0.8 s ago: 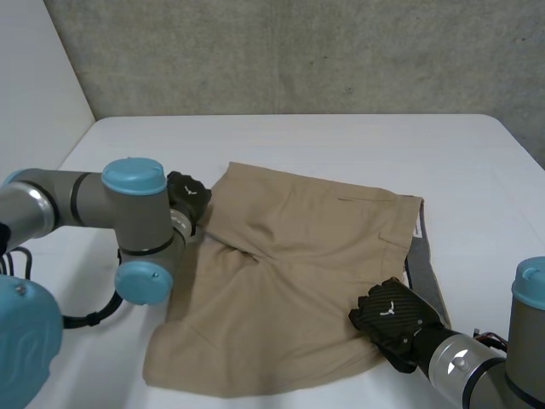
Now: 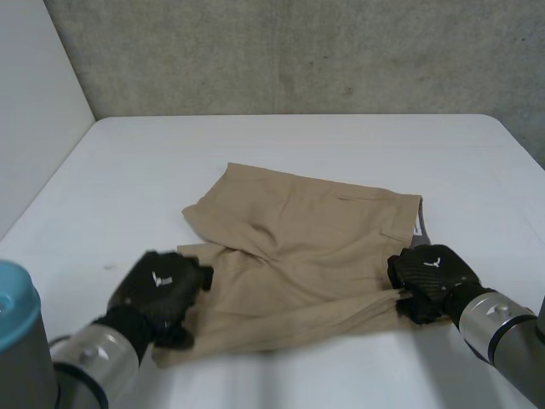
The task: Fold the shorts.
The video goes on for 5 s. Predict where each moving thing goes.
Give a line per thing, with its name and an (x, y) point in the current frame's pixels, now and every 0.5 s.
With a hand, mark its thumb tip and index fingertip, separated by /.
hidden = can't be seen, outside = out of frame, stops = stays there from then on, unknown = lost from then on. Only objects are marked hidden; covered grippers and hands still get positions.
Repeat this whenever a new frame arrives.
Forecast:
tan shorts: (299, 263) (298, 267) (297, 268) (299, 265) (304, 255) (312, 243) (318, 227) (315, 228) (315, 228) (343, 235) (332, 242)
left robot hand: (188, 343)/(209, 283) (193, 365)/(218, 299) (198, 388)/(224, 330) (202, 370)/(221, 326) (212, 308)/(224, 272) (228, 237)/(236, 205) (239, 164)/(244, 137) (230, 171)/(238, 112) (191, 254)/(193, 172) (191, 260)/(193, 181) (200, 245)/(203, 162)
right robot hand: (399, 306)/(394, 282) (401, 305)/(396, 282) (401, 306)/(397, 283) (400, 307)/(396, 285) (396, 282)/(391, 261) (391, 238)/(382, 220) (381, 190)/(370, 175) (409, 153)/(395, 78) (427, 286)/(407, 232) (472, 235)/(457, 203) (403, 220)/(382, 169)

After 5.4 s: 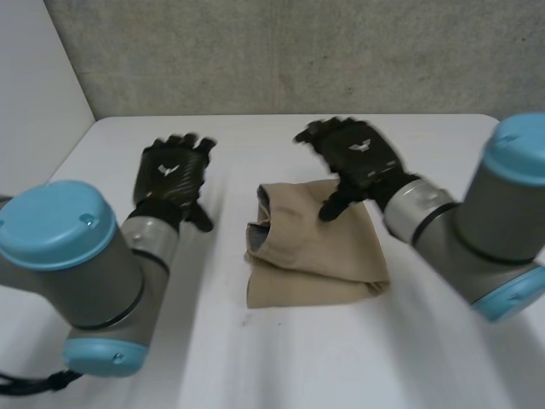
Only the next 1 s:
left robot hand: (209, 228)/(212, 141) (233, 233)/(240, 150) (257, 238)/(268, 158)
right robot hand: (325, 216)/(297, 140) (351, 215)/(326, 142) (376, 214)/(355, 145)

